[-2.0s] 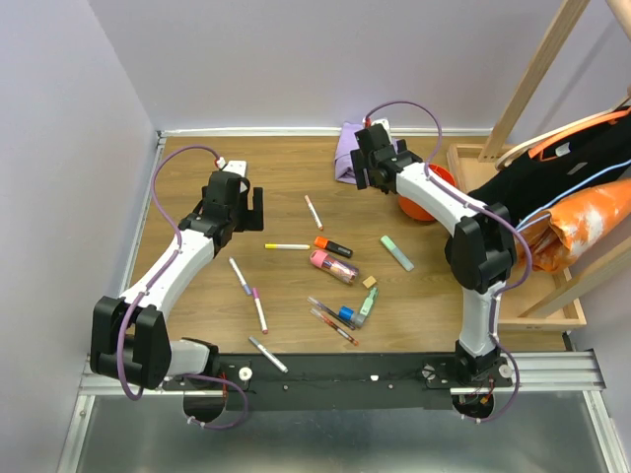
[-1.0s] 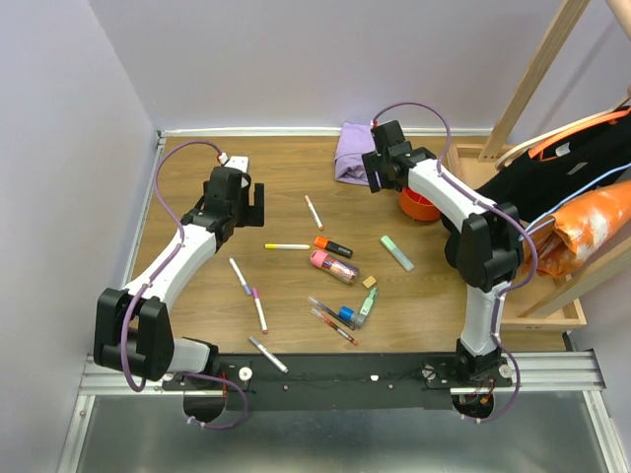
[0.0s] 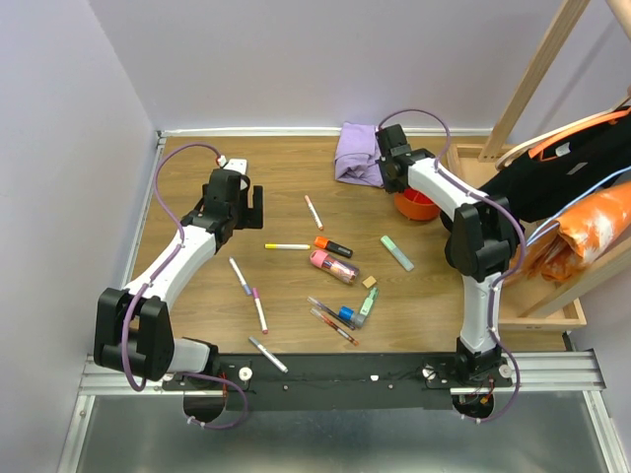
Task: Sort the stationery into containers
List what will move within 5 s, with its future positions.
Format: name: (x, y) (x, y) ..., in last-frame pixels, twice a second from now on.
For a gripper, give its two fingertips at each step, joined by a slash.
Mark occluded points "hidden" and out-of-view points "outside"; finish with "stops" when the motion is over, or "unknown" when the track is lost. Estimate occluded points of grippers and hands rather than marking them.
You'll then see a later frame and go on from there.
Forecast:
round orange organizer: (419, 192) (391, 192) (363, 191) (352, 192) stops
pale green highlighter: (397, 253) (397, 253) (397, 253) (397, 253) (397, 253) (397, 253) (397, 253) (397, 253) (397, 253) (392, 242) (380, 214)
light blue wire hanger: (583, 199) (583, 199) (583, 199) (581, 196) (581, 195) (582, 197) (580, 193) (575, 189) (569, 182) (564, 178) (562, 176)
robot's left gripper: (223, 214)/(255, 216) (224, 215)/(256, 216) (218, 215)/(250, 215) (213, 217)/(245, 216) (213, 217)/(245, 217) (212, 207)/(245, 206) (210, 208)/(243, 209) stops
robot's right gripper: (395, 190)/(397, 189) (377, 197)/(377, 197) (336, 198)/(336, 198) (328, 202)/(328, 202) (321, 200)/(342, 186) (358, 228)/(382, 213) (380, 239)/(403, 229) (382, 250)/(402, 239) (379, 248)/(396, 238) (383, 242)/(384, 242) (369, 201)/(370, 200)

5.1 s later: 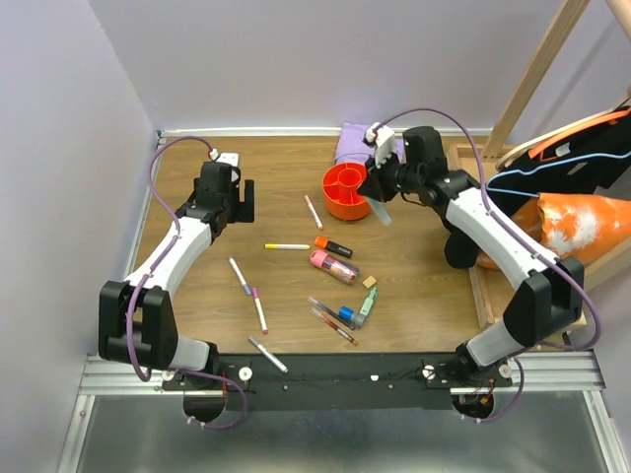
pale green highlighter: (377, 207) (360, 165) (356, 156) (357, 158) (358, 165) (359, 172) hidden hidden (359, 172) stops
robot's left gripper: (213, 209)/(246, 211) (214, 209)/(246, 210) (215, 210)/(247, 211) (216, 211)/(248, 213) (217, 212)/(248, 213) (217, 212)/(248, 213) (209, 205)/(242, 206) (197, 215)/(233, 215) (177, 233)/(211, 225) stops
robot's right gripper: (361, 187)/(363, 186) (351, 143)/(353, 142) (347, 134)/(349, 133) (348, 137)/(351, 135) (348, 145)/(356, 141) (347, 146)/(364, 137) (332, 187)/(346, 171) (313, 224)/(321, 209) (312, 231)/(318, 220) (316, 237)/(323, 226) (320, 246)/(327, 235)

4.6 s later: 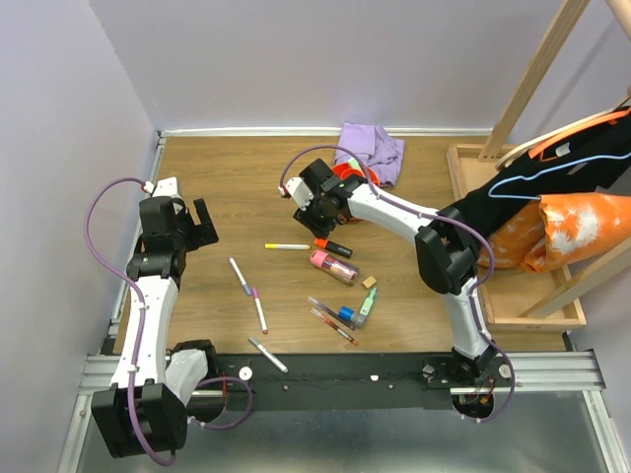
black highlighter with orange cap: (333, 246) (331, 246) (330, 246) (325, 220) (332, 161) (361, 150) (363, 157) (362, 163) (366, 172) stops
robot's left gripper: (178, 235)/(211, 227) (179, 235)/(212, 227) (181, 237)/(213, 228) (184, 235)/(215, 225) (198, 213)/(229, 207) (214, 192)/(245, 192) (222, 192)/(253, 193) (222, 191)/(253, 193) (222, 190)/(253, 192) (223, 192)/(254, 194) (233, 203)/(263, 208)
robot's right gripper: (317, 237)/(323, 226) (320, 247)/(327, 236) (320, 252)/(326, 241) (308, 220)/(308, 220) (339, 139)/(339, 139) (358, 139)/(358, 139) (362, 148)/(362, 148) (362, 154)/(362, 154) (360, 164)/(372, 159) (364, 160)/(378, 153) (368, 206)/(390, 199)

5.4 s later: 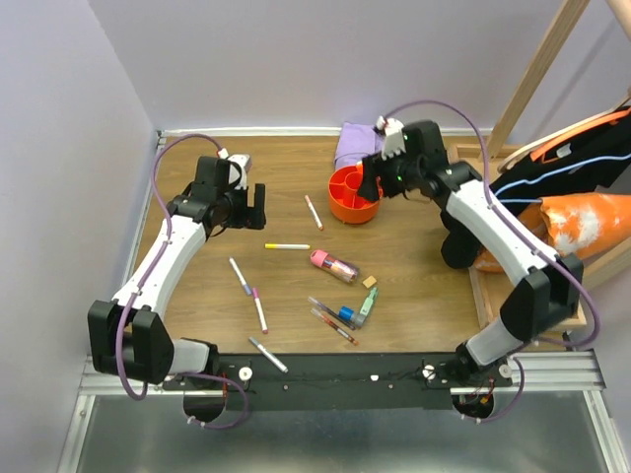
white marker with yellow cap: (288, 246) (288, 246) (288, 246) (288, 246) (285, 244) (305, 197) (349, 187) (374, 172) (374, 177) (373, 187) (375, 197)
robot's left gripper: (233, 218)/(264, 221) (184, 212)/(218, 209) (157, 242)/(190, 228) (159, 249)/(192, 236) (159, 250)/(192, 236) (175, 233)/(207, 222) (212, 189)/(243, 189) (220, 185)/(250, 187) (218, 186)/(249, 188) (247, 192)/(276, 193) (286, 189)/(306, 188)
robot's right gripper: (358, 193)/(377, 184) (308, 216)/(317, 199) (272, 245)/(275, 229) (274, 251)/(275, 234) (269, 246)/(269, 246) (286, 197)/(286, 197) (342, 172)/(342, 172) (374, 154)/(374, 154) (375, 161)/(375, 161) (369, 168)/(379, 167) (386, 150)/(398, 149)

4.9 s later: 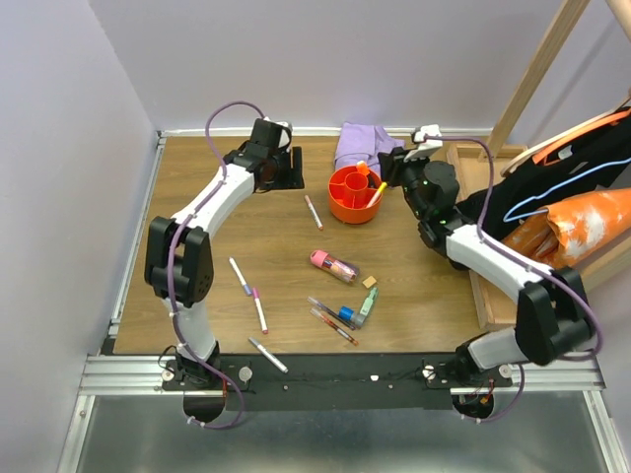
white marker with peach cap: (314, 212) (314, 212) (314, 212) (319, 209) (341, 190) (362, 172) (381, 196) (401, 221) stops
light blue wire hanger: (571, 187) (571, 187) (572, 188) (574, 189) (573, 189) (573, 188) (572, 186) (571, 185) (564, 174) stops
orange hanger: (584, 138) (589, 144) (592, 148) (592, 149) (591, 147) (591, 146) (591, 146) (591, 146) (586, 139) stops
pale wooden hanger: (565, 138) (569, 142) (574, 147) (577, 149) (575, 147) (573, 145) (572, 145) (572, 145) (568, 141) stops
robot's left gripper: (281, 186)/(302, 186) (294, 202)/(312, 201) (307, 209)/(318, 208) (312, 211)/(312, 211) (309, 176)/(309, 176) (363, 169)/(363, 169) (382, 179)/(382, 179) (369, 160)/(379, 172) (259, 133)/(287, 141) (233, 163)/(262, 166) (229, 168)/(258, 171)
robot's right gripper: (381, 153)/(393, 151) (394, 161)/(407, 158) (399, 167)/(412, 164) (404, 170)/(417, 168) (405, 167)/(416, 165) (403, 170)/(414, 168) (408, 162)/(419, 160) (389, 187)/(411, 172) (390, 222)/(392, 201) (401, 236)/(395, 222) (399, 233)/(395, 225)

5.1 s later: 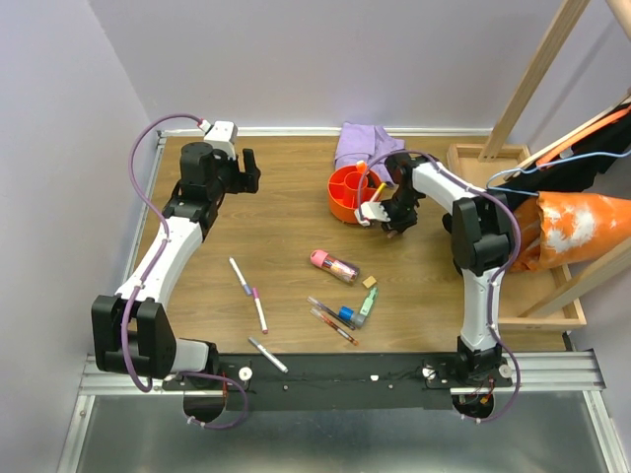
white marker with peach cap: (403, 226) (407, 232) (372, 180) (359, 174) (361, 168) (366, 178) (367, 188) (369, 195) (369, 195) hidden hidden
black garment: (545, 189) (545, 189) (527, 201) (532, 203) stops
orange and white garment: (566, 231) (566, 231) (557, 230) (566, 218) (574, 219) (574, 218) (573, 218) (572, 218) (575, 215) stops
light blue wire hanger: (562, 172) (562, 172) (582, 178) (578, 179) (573, 179) (574, 180) (574, 178) (574, 178) (578, 180) stops
robot's left gripper: (228, 167)/(257, 171) (228, 168)/(257, 171) (230, 151)/(260, 154) (230, 151)/(261, 154) (229, 153)/(261, 155) (230, 156)/(261, 158) (229, 161)/(260, 163) (206, 215)/(236, 210) (221, 275)/(237, 269) (235, 271)/(245, 269) (240, 272)/(240, 272)
robot's right gripper: (399, 233)/(396, 226) (400, 236)/(400, 236) (365, 177)/(365, 177) (354, 167)/(354, 167) (360, 164)/(360, 164) (364, 177)/(364, 177) (364, 174)/(373, 168) (334, 176)/(343, 168) (318, 199)/(328, 191) (327, 205)/(337, 196) (330, 201)/(342, 191)

